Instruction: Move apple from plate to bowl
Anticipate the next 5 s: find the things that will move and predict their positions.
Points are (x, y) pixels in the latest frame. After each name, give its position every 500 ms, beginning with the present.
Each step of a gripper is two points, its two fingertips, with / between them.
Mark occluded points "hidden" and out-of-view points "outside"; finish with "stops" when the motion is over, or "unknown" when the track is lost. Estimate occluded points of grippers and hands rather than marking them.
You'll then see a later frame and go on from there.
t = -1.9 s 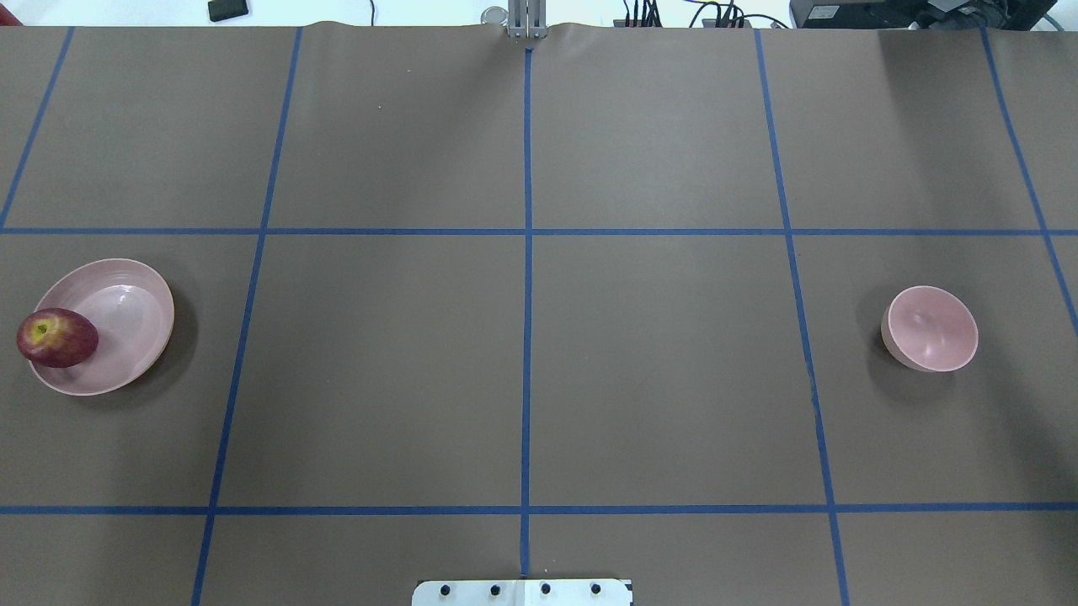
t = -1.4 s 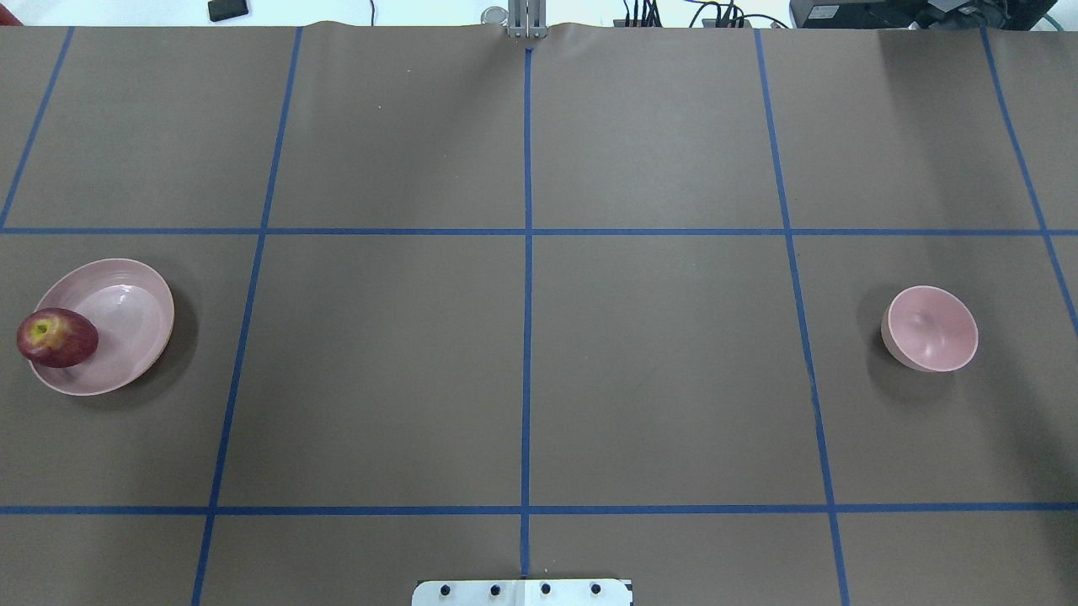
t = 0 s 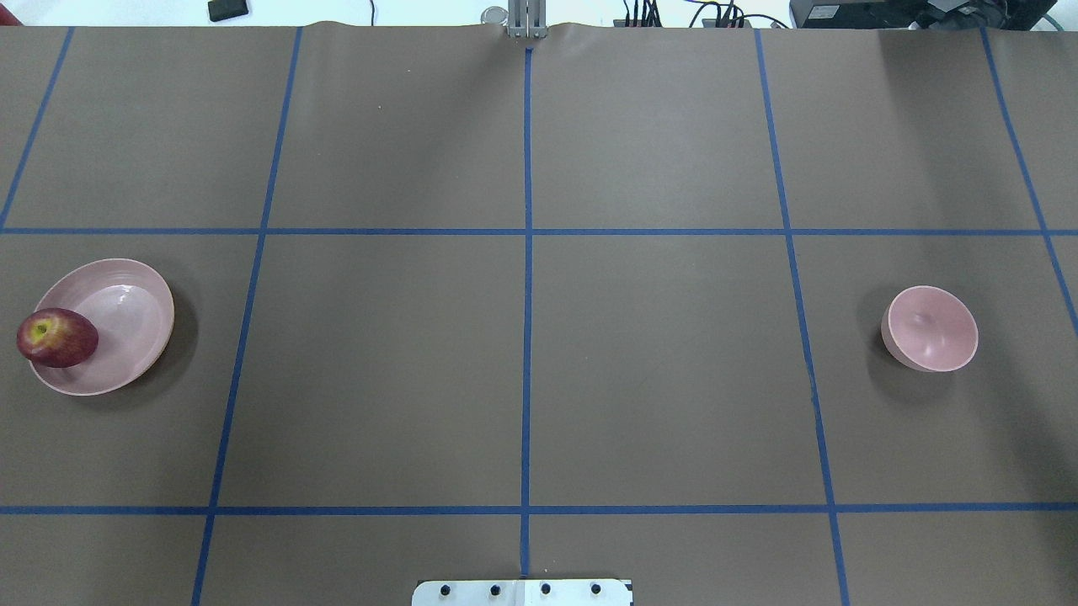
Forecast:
small pink bowl: (930, 328) (930, 328) (930, 328) (930, 328) (930, 328) (930, 328) (930, 328) (928, 327) (924, 324) (920, 321) (926, 294)
robot's right gripper: outside outside (1061, 236)/outside (989, 269)/(1051, 275) (944, 302)/(1004, 302) (951, 322)/(1008, 323) (946, 329)/(1004, 330) (933, 326)/(992, 327) (933, 326)/(986, 325) (946, 327)/(952, 326) (952, 301)/(954, 301)

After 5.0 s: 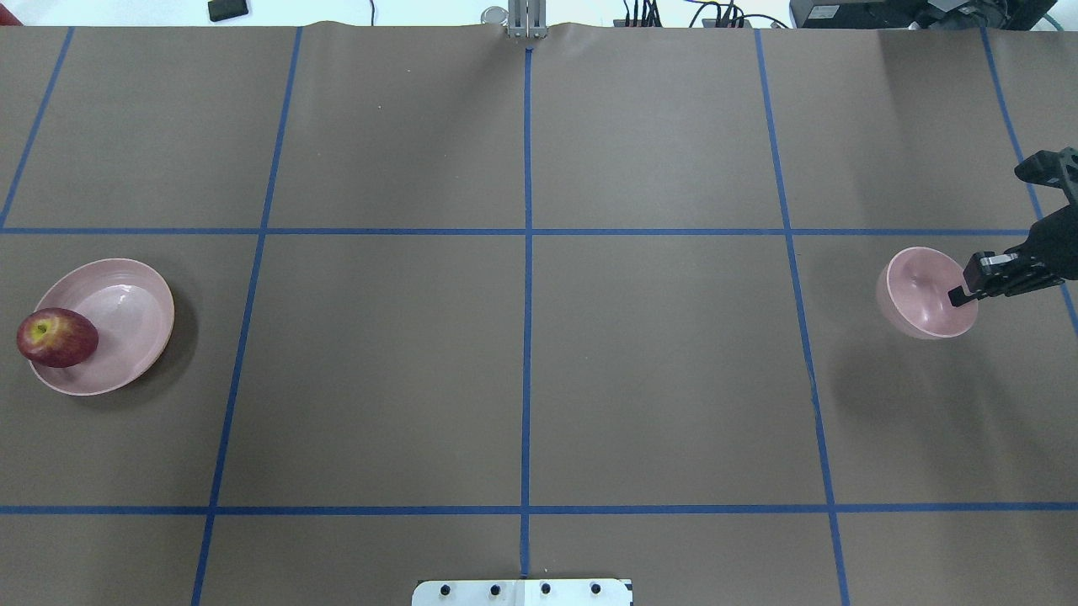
small pink bowl: (926, 293) (874, 271) (713, 257) (584, 250) (555, 252) (516, 235) stops
robot's left gripper: outside outside outside outside outside outside outside outside outside outside/(59, 303) (9, 315)/(75, 319)
robot's right gripper: (952, 300)/(954, 300) (901, 280)/(903, 280) (740, 277)/(743, 278) (618, 263)/(621, 264) (588, 268)/(590, 268) (552, 249)/(554, 250) (554, 243)/(565, 247) (616, 196)/(672, 224) (815, 205)/(886, 230) (954, 259)/(1030, 270) (968, 266)/(1043, 276)

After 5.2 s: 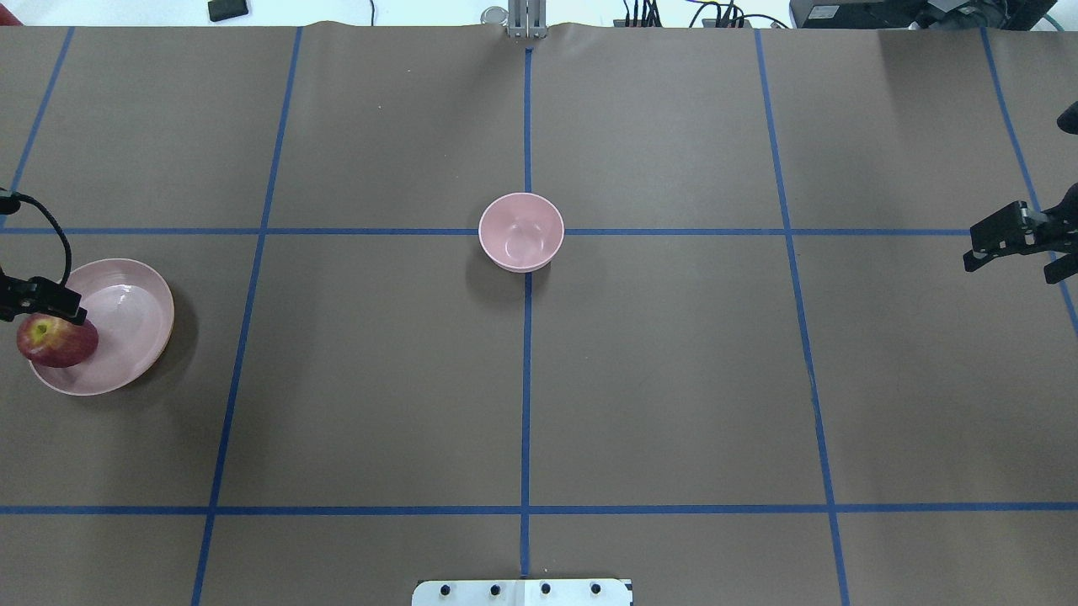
red apple: (57, 338) (57, 338) (57, 338) (57, 338) (57, 338) (57, 340) (56, 343) (67, 329) (257, 275) (435, 233) (502, 222)
robot's left gripper: (13, 313)/(78, 317) (10, 308)/(75, 313) (10, 312)/(76, 316) (19, 313)/(85, 317) (19, 321)/(84, 325) (22, 328)/(86, 332) (27, 336)/(80, 339) (38, 319)/(95, 321) (227, 268)/(290, 264) (411, 227)/(474, 220) (485, 219)/(542, 213)

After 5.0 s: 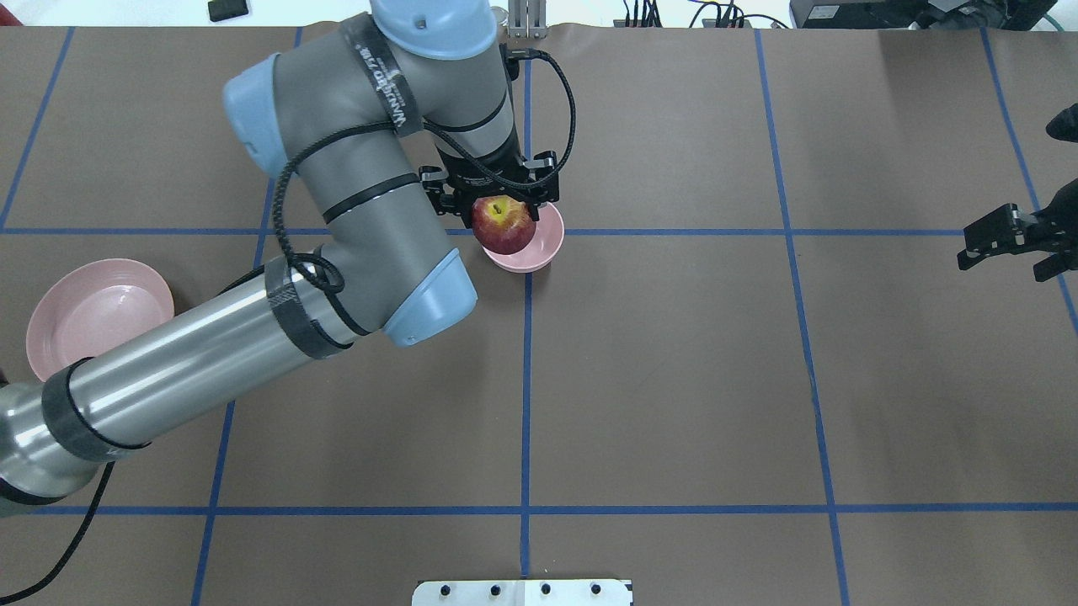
red apple: (504, 222) (532, 211) (531, 214) (527, 217) (524, 220) (522, 225) stops
robot's left gripper: (486, 218)/(544, 213) (507, 210)/(560, 206) (498, 215)/(550, 210) (497, 216)/(548, 211) (494, 219)/(545, 214) (491, 214)/(553, 209) (410, 211)/(477, 207) (171, 188)/(239, 204) outside outside outside
robot's right gripper: (962, 264)/(1033, 274) (962, 264)/(1033, 274) (962, 264)/(1033, 274) (962, 264)/(1033, 274) (962, 264)/(1033, 274) (962, 264)/(1033, 274) (969, 259)/(1041, 270) (1015, 243)/outside outside outside outside

